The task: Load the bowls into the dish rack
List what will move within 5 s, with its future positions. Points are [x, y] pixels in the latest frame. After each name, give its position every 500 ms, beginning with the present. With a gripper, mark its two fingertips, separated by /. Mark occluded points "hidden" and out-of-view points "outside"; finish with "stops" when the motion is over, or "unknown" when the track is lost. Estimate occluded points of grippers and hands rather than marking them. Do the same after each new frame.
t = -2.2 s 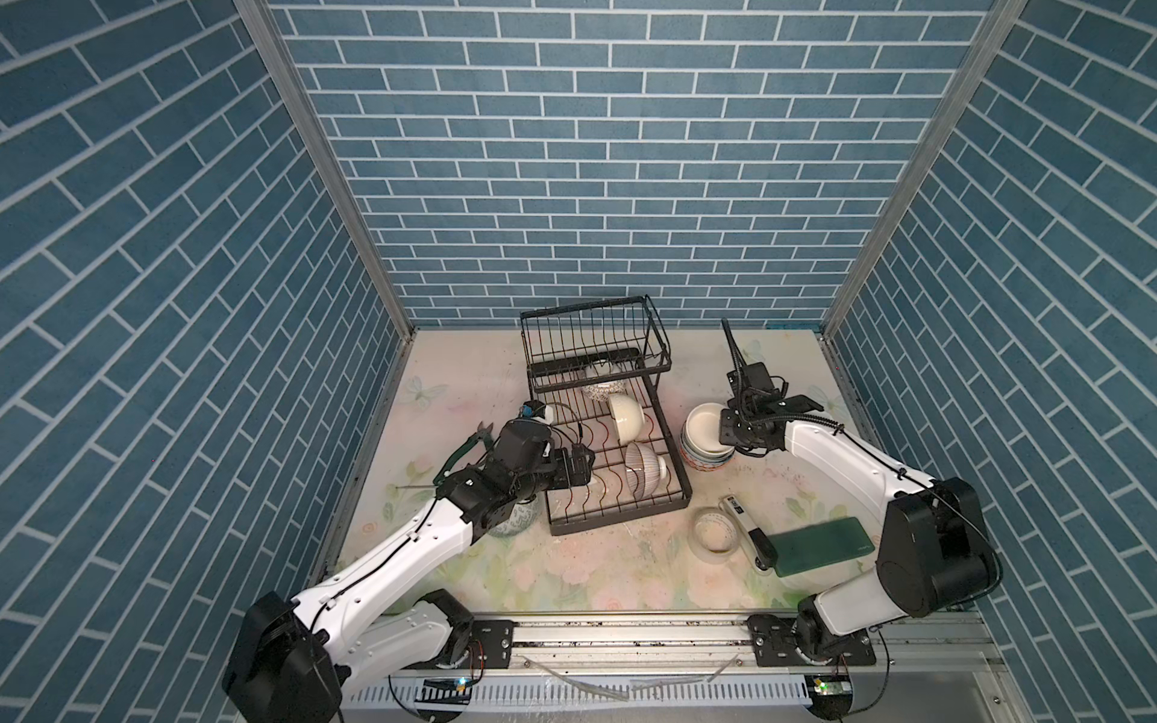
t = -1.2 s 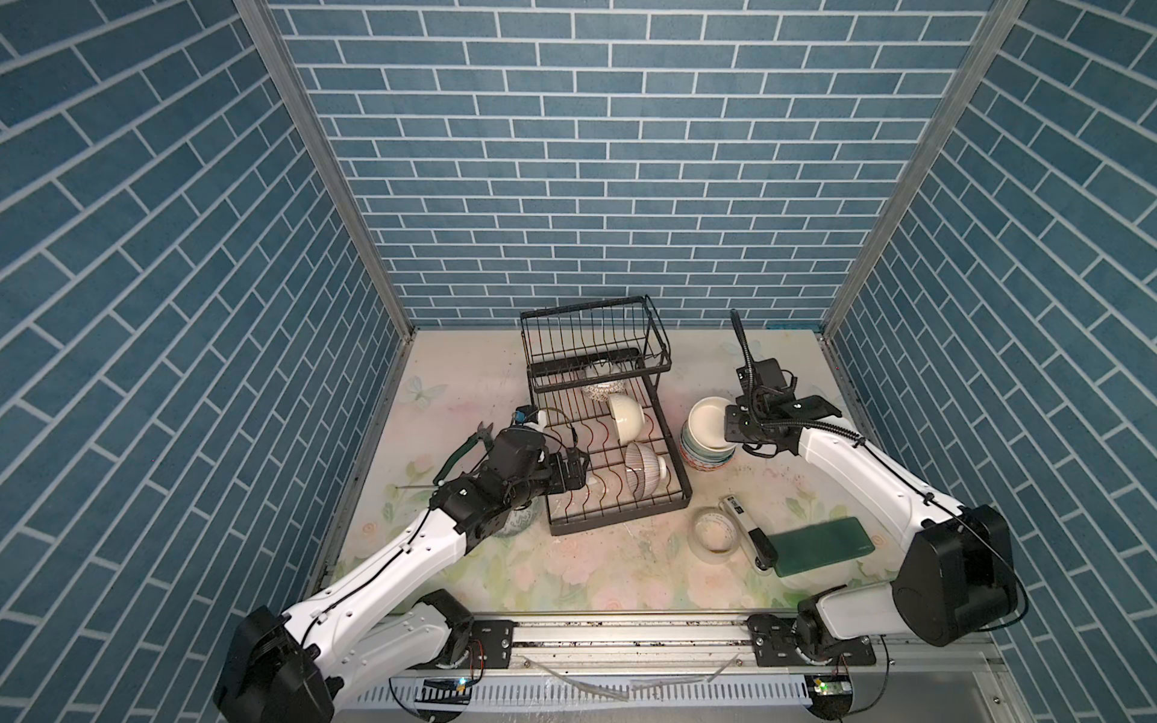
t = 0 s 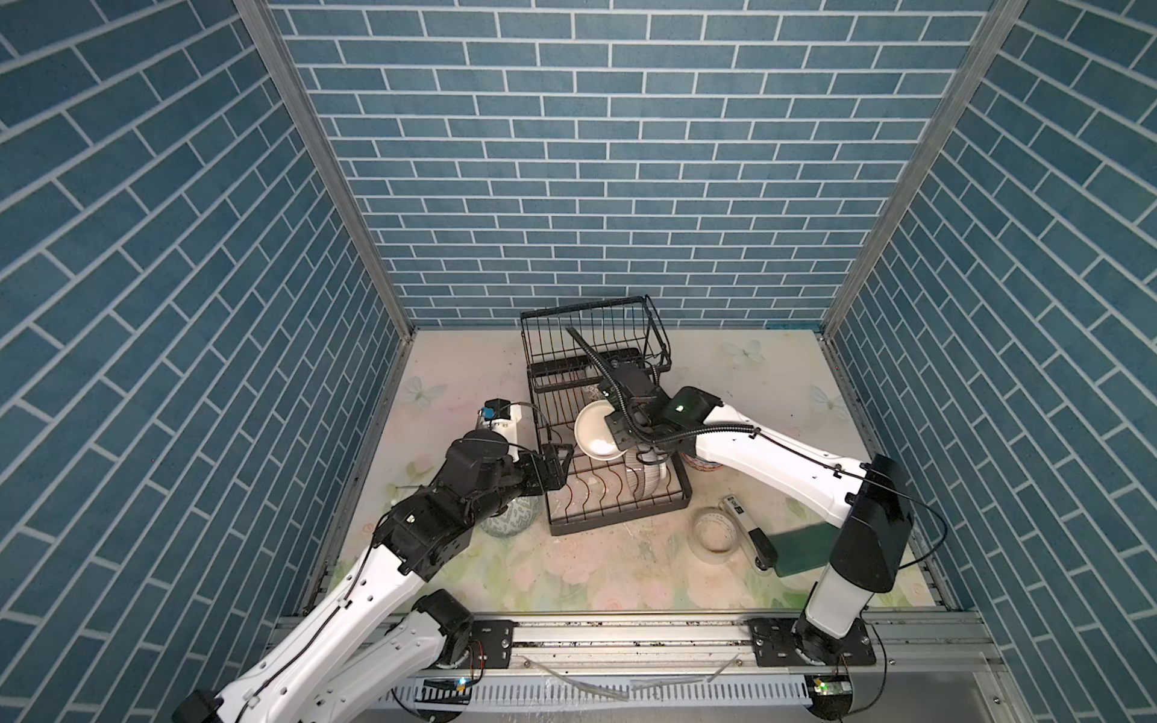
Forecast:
white bowl: [600, 430] [584, 445] [568, 459] [559, 463] [556, 465] [553, 467] [553, 469] [563, 462] [568, 453] stops
robot's left gripper: [531, 453]/[572, 448] [519, 466]/[561, 459] [514, 468]/[540, 463] [520, 466]/[532, 464] [524, 462]/[527, 461] [522, 470]/[525, 469] [524, 470]/[527, 470] [541, 458]/[543, 458] [552, 447]/[554, 447] stops
robot's right gripper: [623, 417]/[626, 416] [593, 422]/[595, 420] [579, 437]/[582, 436] [571, 442]/[574, 440] [568, 441]/[570, 440] [560, 447]/[568, 442] [561, 444]/[582, 430] [569, 451]/[595, 433] [567, 463]/[588, 446] stops

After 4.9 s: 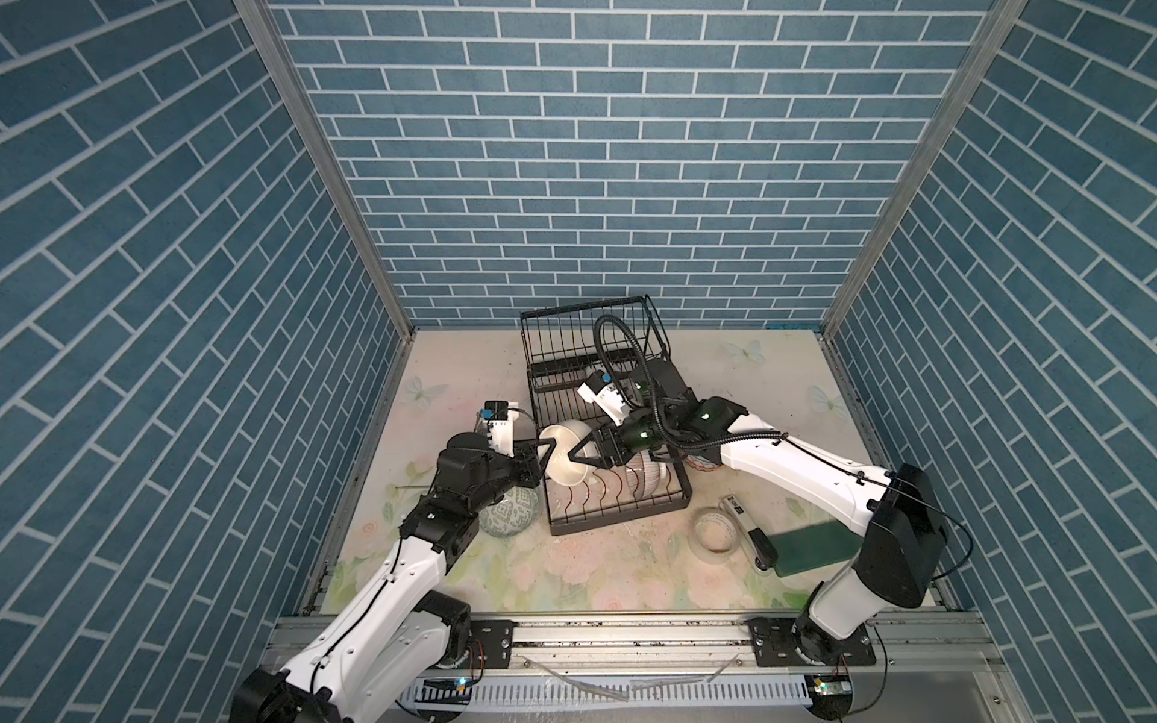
white bowl: [568, 452] [578, 448] [582, 443] hidden [571, 412] [570, 408] [568, 398] stops
robot's left gripper: [544, 441]/[555, 441] [531, 444]/[560, 444] [500, 457]/[541, 450] [479, 469]/[522, 453] stops
robot's right gripper: [570, 456]/[583, 447] [577, 454]/[594, 444] [572, 453]/[588, 434] [569, 441]/[578, 418] [562, 426]/[568, 404] [567, 422]/[571, 400] [570, 414]/[574, 393] [572, 404]/[576, 384] [571, 403]/[576, 383] [569, 411]/[576, 383] [567, 413]/[578, 379]

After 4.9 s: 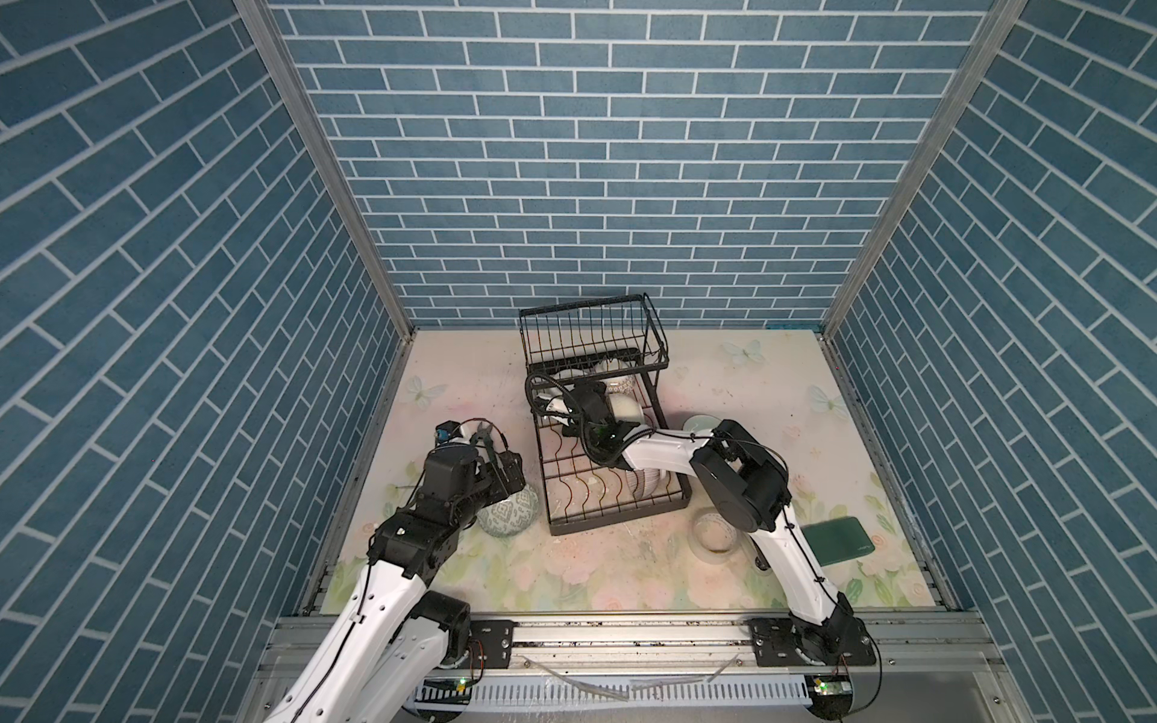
green patterned bowl: [510, 512] [510, 512] [510, 512] [510, 512] [510, 512] [510, 512] [510, 508] [512, 508] [510, 497] [513, 487] [520, 476]
robot's left gripper: [476, 475]/[519, 458] [475, 475]/[519, 457] [474, 476]/[517, 458] [468, 489]/[513, 469] [466, 505]/[511, 483] [466, 518]/[511, 498] [478, 527]/[504, 515] [487, 525]/[492, 522] [484, 513]/[487, 512] [485, 500]/[488, 499] [498, 486]/[501, 485]
robot's right gripper: [568, 413]/[577, 379] [559, 424]/[568, 388] [561, 432]/[569, 395] [561, 439]/[575, 401] [561, 443]/[588, 408] [563, 458]/[593, 426] [563, 458]/[593, 427] [565, 459]/[595, 428] [560, 456]/[590, 425] [544, 457]/[573, 429] [538, 456]/[561, 437]

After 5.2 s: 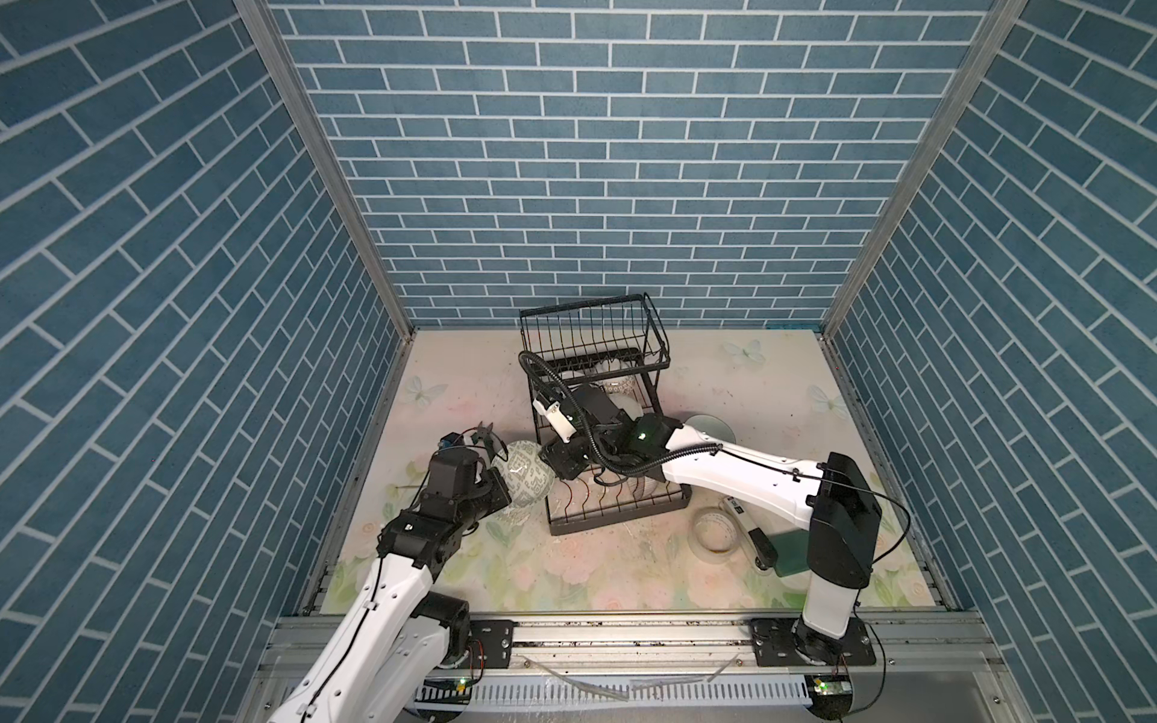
green patterned bowl: [523, 472] [531, 465] [542, 461] [551, 460] [559, 459] hidden hidden [597, 424] stops
robot's left gripper: [501, 482]/[503, 480] [509, 473]/[512, 472] [520, 470]/[523, 469] [524, 466]/[531, 464] [511, 462]/[543, 448] [499, 466]/[538, 449] stops
robot's right gripper: [539, 457]/[560, 440] [546, 453]/[560, 443] [558, 443]/[562, 441] [566, 443]/[569, 441] [589, 432]/[591, 430] [608, 421]/[610, 420] [604, 412]/[606, 410] [602, 409]/[603, 407] [597, 400]/[597, 399] [592, 393]/[592, 391] [599, 399]/[599, 398]

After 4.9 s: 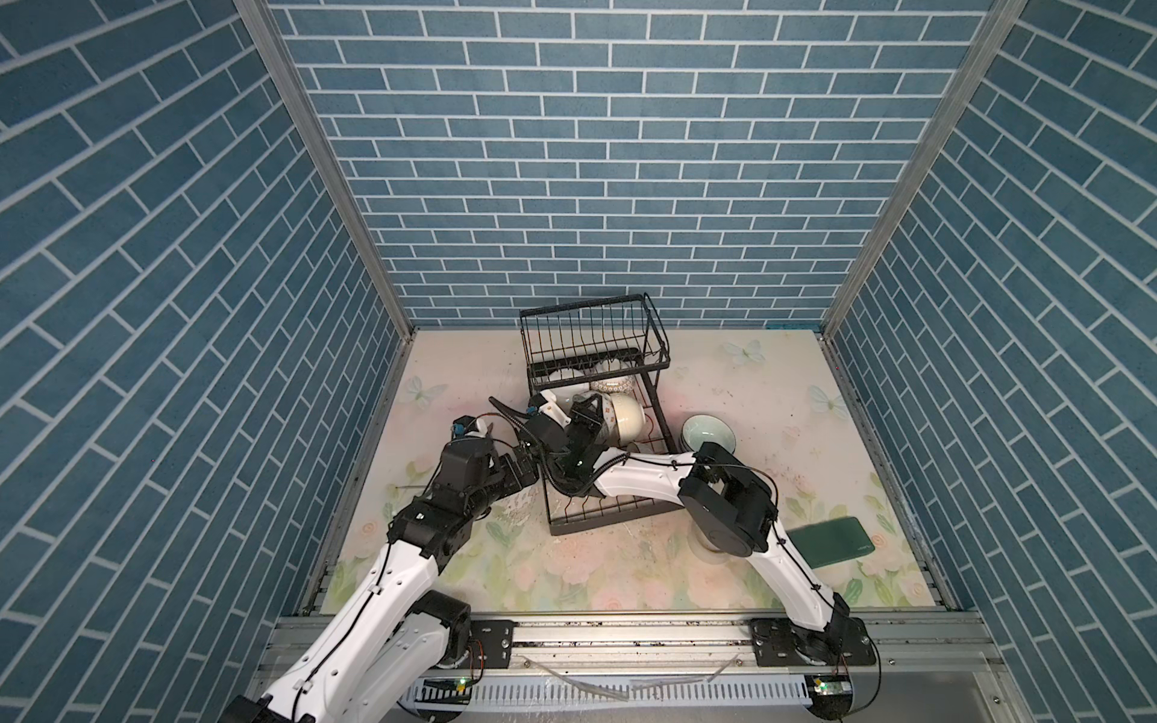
robot's left gripper: [495, 469]/[535, 453] [495, 470]/[535, 453] [494, 470]/[535, 454] [494, 472]/[535, 455] [494, 474]/[535, 457] [492, 472]/[534, 456] [497, 472]/[538, 456] [507, 470]/[548, 457] [534, 460]/[577, 454] stops
robot's right gripper: [597, 397]/[598, 396] [604, 402]/[604, 400] [597, 410]/[600, 405] [590, 422]/[600, 408] [582, 428]/[601, 403] [585, 436]/[610, 410] [594, 449]/[623, 426] [625, 450]/[655, 433] [678, 437]/[708, 431] [724, 444]/[754, 444] [728, 446]/[751, 448]

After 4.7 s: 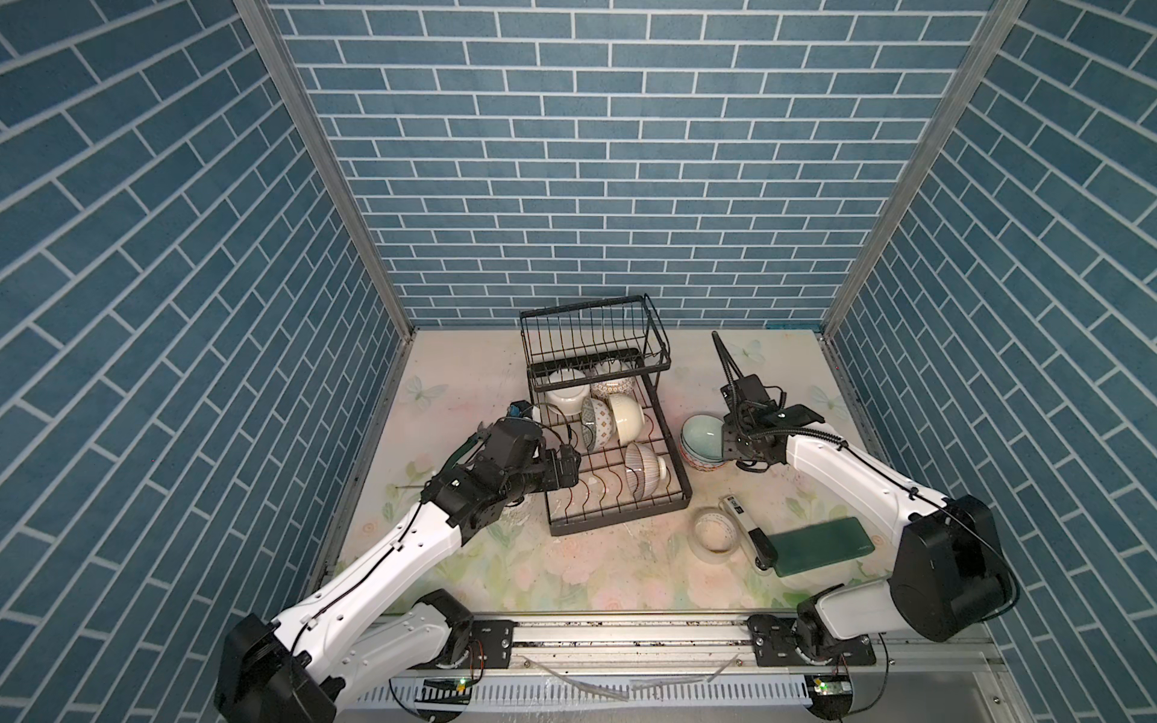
robot's left gripper: [535, 463]/[579, 457] [532, 467]/[577, 461] [533, 469]/[578, 463] [533, 470]/[578, 464] [533, 471]/[578, 466] [533, 474]/[577, 469] [532, 473]/[577, 468] [532, 473]/[576, 468] [532, 473]/[576, 468] [535, 465]/[580, 461] [589, 450]/[633, 454]
robot's right gripper: [729, 445]/[756, 447] [726, 447]/[744, 448] [731, 437]/[736, 437] [732, 437]/[736, 437] [734, 436]/[738, 436] [740, 436]/[745, 435] [741, 434]/[750, 433] [741, 430]/[744, 429] stops

